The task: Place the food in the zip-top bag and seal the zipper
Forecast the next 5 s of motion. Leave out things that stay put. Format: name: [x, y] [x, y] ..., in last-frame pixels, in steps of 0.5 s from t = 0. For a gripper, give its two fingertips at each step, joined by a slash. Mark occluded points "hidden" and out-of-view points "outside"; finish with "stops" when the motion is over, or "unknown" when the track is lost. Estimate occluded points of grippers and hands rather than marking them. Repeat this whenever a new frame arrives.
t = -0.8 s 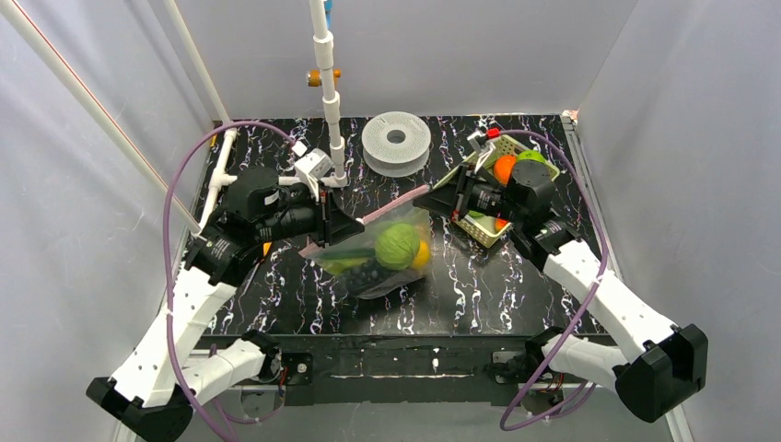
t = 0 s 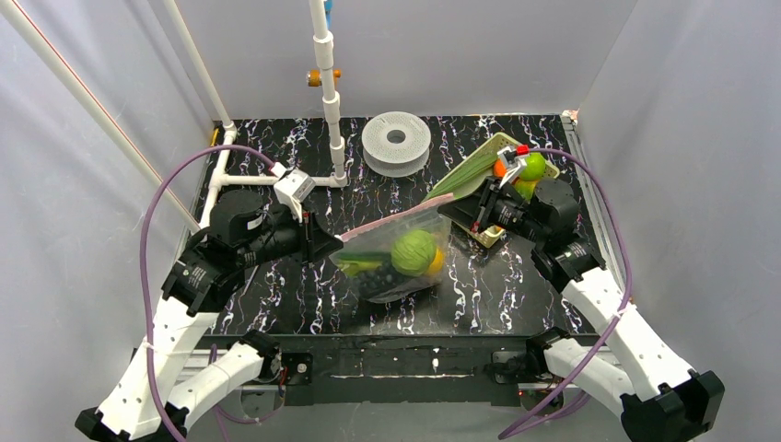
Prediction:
robot's left gripper: [339, 240]/[341, 241] [334, 244]/[335, 245] [313, 235]/[337, 249] [303, 234]/[329, 247] [266, 226]/[298, 238] [217, 221]/[254, 228] [222, 227]/[258, 233] [229, 230]/[265, 237] [233, 229]/[268, 236] [248, 223]/[282, 230] [246, 221]/[281, 229]
robot's right gripper: [441, 205]/[441, 205] [445, 207]/[445, 207] [445, 205]/[445, 205] [413, 205]/[413, 205] [364, 227]/[364, 227] [380, 206]/[380, 206] [411, 195]/[411, 195] [420, 207]/[420, 207] [419, 201]/[439, 199] [414, 244]/[435, 240] [420, 228]/[451, 220]

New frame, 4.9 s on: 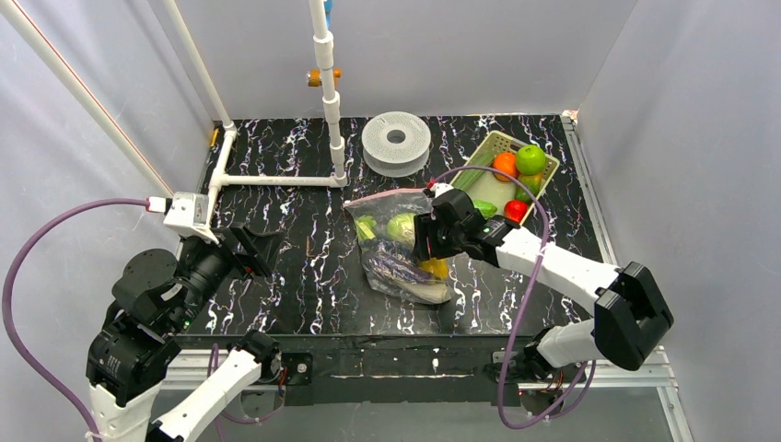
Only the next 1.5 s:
robot's left gripper: [248, 223]/[283, 230] [229, 214]/[268, 222] [180, 204]/[230, 211] [169, 199]/[222, 205]
robot's right gripper: [414, 253]/[435, 249] [448, 200]/[485, 190] [567, 179]/[613, 178] [590, 179]/[638, 184]

